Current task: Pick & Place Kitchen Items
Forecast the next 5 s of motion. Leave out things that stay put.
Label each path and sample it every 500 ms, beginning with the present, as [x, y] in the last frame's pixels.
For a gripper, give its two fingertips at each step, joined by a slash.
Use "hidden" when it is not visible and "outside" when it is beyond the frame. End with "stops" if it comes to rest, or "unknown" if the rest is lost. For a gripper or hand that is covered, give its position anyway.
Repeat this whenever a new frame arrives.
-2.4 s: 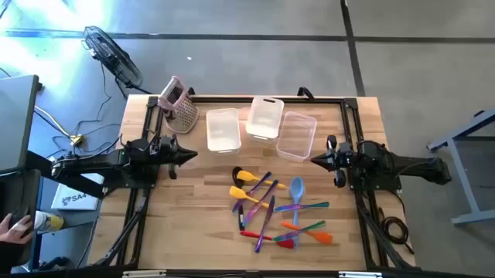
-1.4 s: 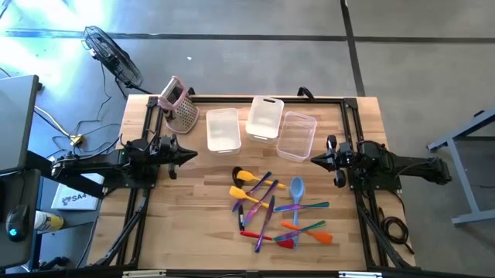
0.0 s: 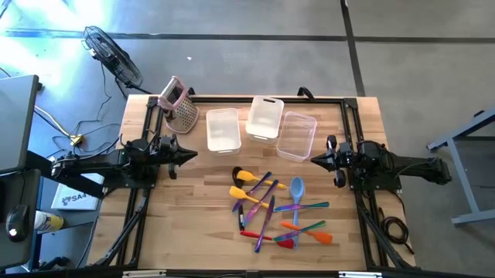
robot's left gripper: [198, 154]/[198, 154] [198, 154]/[198, 154] [198, 154]/[198, 154] [198, 154]/[198, 154] [198, 153]/[198, 153] [198, 155]/[198, 155] [192, 149]/[192, 149] [188, 139]/[188, 139] [211, 148]/[211, 148] [232, 144]/[229, 149] [239, 153]/[233, 160]
robot's right gripper: [311, 160]/[311, 160] [311, 160]/[311, 160] [311, 160]/[311, 160] [311, 160]/[311, 160] [311, 160]/[311, 160] [311, 160]/[311, 160] [311, 160]/[311, 160] [311, 160]/[311, 160] [323, 145]/[323, 145] [334, 152]/[334, 152] [357, 151]/[355, 149]

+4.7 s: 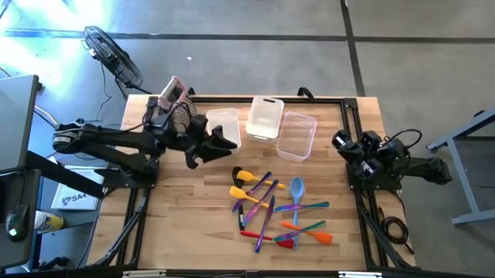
robot's left gripper: [239, 147]/[233, 153] [240, 156]/[235, 164] [246, 179]/[247, 188] [256, 207]/[262, 214] [252, 216]/[261, 222] [259, 224]/[268, 228] [269, 230]/[274, 232] [269, 226]/[274, 228] [264, 224]/[274, 229] stops
robot's right gripper: [339, 151]/[339, 151] [368, 151]/[361, 145] [369, 162]/[357, 151] [362, 169]/[350, 159] [362, 174]/[349, 164] [355, 181]/[343, 172] [365, 190]/[351, 183] [363, 190]/[350, 183] [361, 190]/[348, 183] [358, 191]/[345, 183] [357, 191]/[344, 184]

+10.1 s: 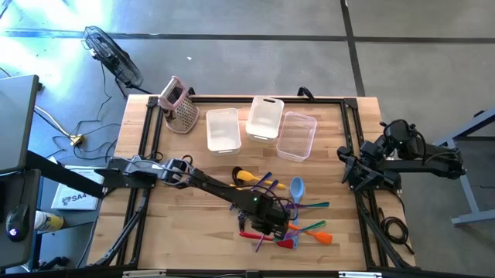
iridescent knife with purple handle: [267, 224] [266, 221] [264, 215] [260, 195] [254, 169] [243, 136] [228, 117] [218, 123] [220, 127] stops
robot's left gripper: [266, 231]/[266, 231] [265, 229]/[265, 229] [264, 221]/[264, 221] [254, 208]/[255, 208] [245, 176]/[245, 177] [245, 139]/[245, 139] [227, 121]/[227, 122] [211, 138]/[212, 139] [217, 140]/[218, 140] stops
robot's right gripper: [355, 190]/[343, 183] [355, 190]/[343, 183] [355, 190]/[343, 183] [355, 190]/[343, 183] [351, 187]/[340, 179] [348, 179]/[337, 170] [345, 167]/[337, 157] [343, 162]/[336, 152] [343, 161]/[336, 152] [342, 160]/[335, 151] [340, 158]/[334, 148]

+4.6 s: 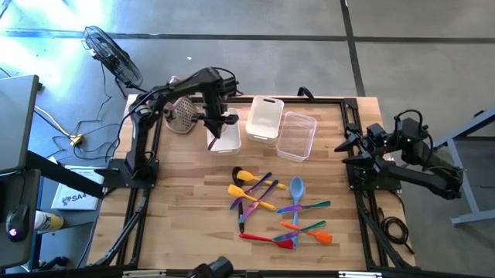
robot's left gripper: [218, 138]/[219, 138] [219, 136]/[220, 137] [221, 136]/[221, 136] [221, 135]/[222, 135] [220, 134]/[224, 134] [228, 133]/[232, 133] [236, 167]/[238, 172] [252, 205]/[253, 211] [265, 230]/[266, 236] [268, 233]/[268, 238] [268, 234]/[268, 239]
robot's right gripper: [342, 160]/[335, 150] [340, 158]/[334, 148] [339, 158]/[333, 148] [339, 157]/[333, 147] [338, 157]/[333, 147] [339, 160]/[333, 150] [342, 164]/[335, 155] [339, 167]/[333, 158] [342, 174]/[335, 166] stops

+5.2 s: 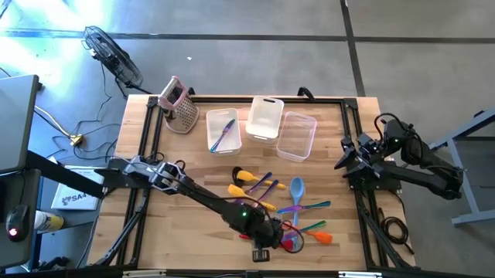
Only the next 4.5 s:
robot's left gripper: [269, 236]/[269, 241] [268, 237]/[268, 242] [265, 238]/[265, 243] [260, 241]/[260, 243] [259, 243]/[259, 243] [260, 244]/[260, 245] [259, 243]/[259, 245] [260, 242]/[260, 244] [259, 244]/[259, 245] [258, 247]/[258, 247]

